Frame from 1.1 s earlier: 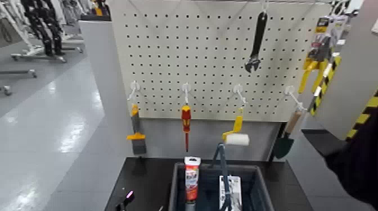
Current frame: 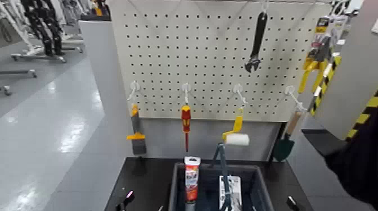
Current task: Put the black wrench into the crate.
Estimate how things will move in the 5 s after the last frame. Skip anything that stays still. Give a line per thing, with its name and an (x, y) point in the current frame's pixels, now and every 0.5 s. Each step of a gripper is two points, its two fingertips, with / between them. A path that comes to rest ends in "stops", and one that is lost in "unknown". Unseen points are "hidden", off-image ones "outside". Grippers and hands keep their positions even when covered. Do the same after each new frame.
black adjustable wrench: (257, 42) (257, 42) (257, 42) (257, 42) (257, 42) (257, 42) (257, 42) (256, 42) (257, 40) (259, 35) (264, 23)
robot's left gripper: (132, 196)/(161, 210) (133, 196)/(162, 210) (134, 194)/(163, 208) (136, 192)/(165, 206) (137, 190)/(166, 204) (139, 187)/(167, 203) stops
robot's right gripper: outside/(289, 204) (261, 188)/(295, 176) (260, 156)/(292, 145) (262, 123)/(294, 111) (265, 92)/(294, 80) (256, 68)/(282, 55) (247, 53)/(267, 41) (249, 45)/(256, 41) (253, 41)/(254, 41) (255, 39)/(255, 38) (262, 20)/(263, 19)

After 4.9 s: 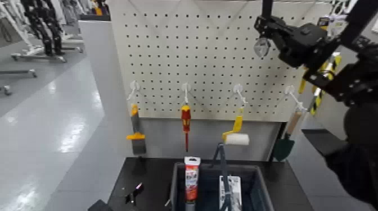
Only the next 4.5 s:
black adjustable wrench: (265, 24) (255, 43) (234, 100) (240, 141) (242, 156) (242, 172) hidden hidden hidden hidden
robot's right gripper: (261, 24)/(262, 23) (251, 33)/(252, 32) (232, 99)/(232, 99) (238, 139)/(238, 139) (239, 154)/(240, 154) (239, 174)/(240, 173) (236, 181)/(250, 178) (237, 183)/(260, 176) (246, 186)/(276, 175) (260, 209)/(299, 201)

